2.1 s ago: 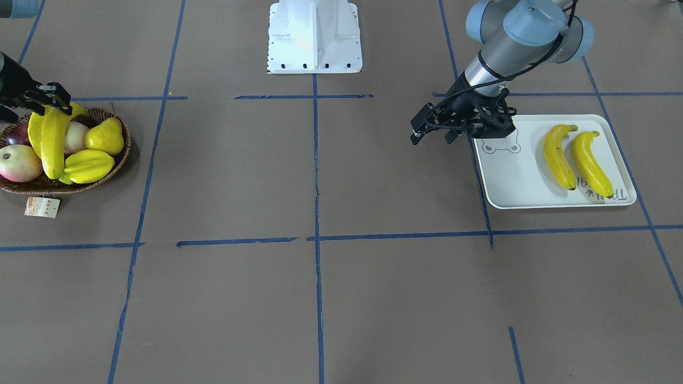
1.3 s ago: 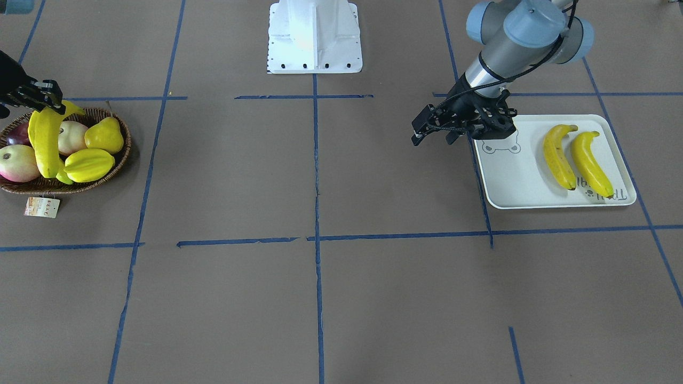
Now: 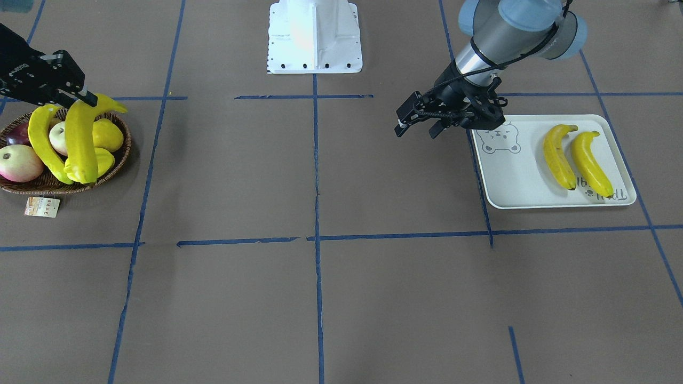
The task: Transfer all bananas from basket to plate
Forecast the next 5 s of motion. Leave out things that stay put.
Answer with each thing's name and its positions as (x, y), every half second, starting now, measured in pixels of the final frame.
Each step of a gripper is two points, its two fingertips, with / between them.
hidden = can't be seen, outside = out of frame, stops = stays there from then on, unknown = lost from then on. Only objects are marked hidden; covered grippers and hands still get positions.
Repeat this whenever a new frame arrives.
yellow banana: (82, 138) (201, 129) (260, 110) (301, 94) (317, 85) (323, 83) (324, 83) (325, 82) (359, 96) (434, 128) (489, 149)
robot's left gripper: (429, 136)/(398, 134) (397, 123)/(369, 116) (374, 111)/(348, 102) (362, 109)/(336, 100) (343, 101)/(315, 91) (325, 89)/(297, 78) (313, 86)/(302, 82) (315, 87)/(305, 83) (339, 114)/(329, 113) (425, 150)/(415, 153) (502, 155)/(492, 158)
robot's right gripper: (98, 103)/(84, 109) (215, 93)/(201, 100) (273, 75)/(259, 82) (306, 59)/(292, 67) (321, 51)/(307, 59) (324, 49)/(311, 58) (325, 46)/(311, 55) (332, 29)/(300, 51) (330, 29)/(294, 53) (313, 46)/(275, 68) (308, 53)/(270, 74)

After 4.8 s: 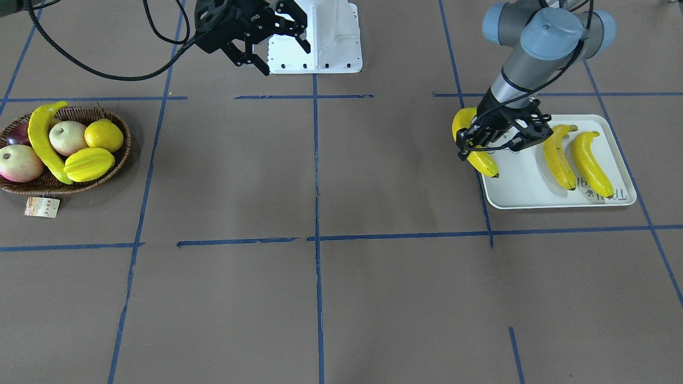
yellow banana: (472, 144) (506, 154) (539, 163) stops
robot's left gripper: (470, 154)/(460, 158) (523, 158)/(513, 162) (542, 168)/(528, 173) (546, 157)/(513, 166) (521, 147)/(488, 152) (502, 146)/(470, 153) (495, 146)/(464, 153) (487, 144)/(456, 151) stops
robot's right gripper: (308, 51)/(271, 72) (308, 54)/(270, 74) (308, 54)/(270, 74) (294, 57)/(256, 76) (196, 87)/(158, 94) (103, 94)/(65, 100) (50, 114)/(19, 117) (35, 124)/(5, 123) (52, 120)/(20, 120) stops

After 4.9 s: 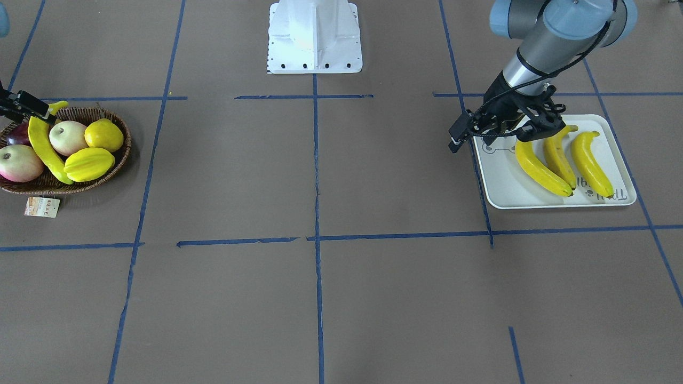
bright yellow curved banana: (45, 143) (45, 143) (42, 144) (40, 145) (49, 148) (187, 166) (247, 144) (306, 120) (323, 112) stops
robot's left gripper: (484, 144)/(452, 150) (484, 144)/(453, 150) (484, 144)/(453, 151) (483, 145)/(452, 151) (472, 146)/(440, 152) (438, 138)/(407, 144) (407, 125)/(378, 131) (374, 114)/(343, 116) (354, 115)/(323, 114) (343, 116)/(313, 116) (331, 115)/(310, 115)
robot's right gripper: (54, 122)/(23, 120) (51, 123)/(35, 123) (51, 120)/(38, 120) (23, 116)/(10, 116) (54, 125)/(40, 129) (186, 142)/(170, 147) (278, 115)/(261, 118) (314, 92)/(297, 96) (319, 87)/(302, 92) stops

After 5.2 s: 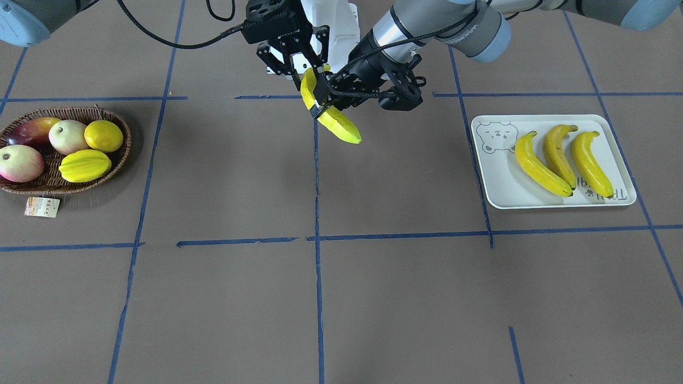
bright yellow curved banana: (327, 109) (351, 119) (375, 129) (416, 139) (475, 148) (504, 157) (508, 166) (515, 167) stops
robot's left gripper: (327, 116)/(313, 115) (327, 116)/(314, 116) (356, 132)/(343, 134) (424, 147)/(410, 151) (486, 157)/(471, 161) (512, 157)/(498, 161) (518, 159)/(501, 164) (524, 153)/(491, 162) (555, 158)/(517, 162) (677, 165)/(630, 167) outside
robot's right gripper: (320, 84)/(302, 89) (328, 70)/(288, 81) (318, 58)/(277, 71) (312, 55)/(271, 69) (309, 59)/(268, 72) (307, 62)/(266, 74) (306, 62)/(266, 74) (300, 65)/(259, 77) (221, 106)/(173, 113) (80, 154)/(24, 163) outside

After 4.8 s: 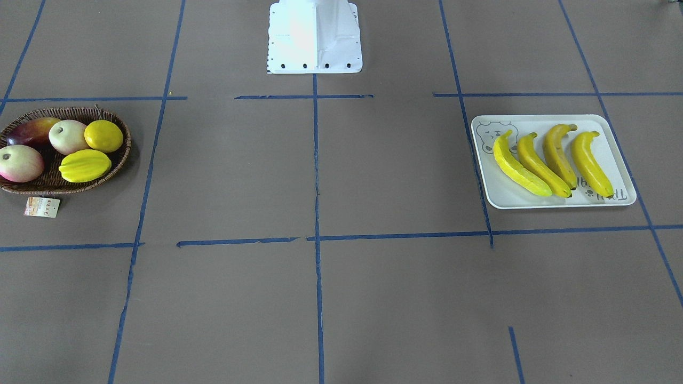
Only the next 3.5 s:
robot's left gripper: outside/(681, 160) outside outside stops

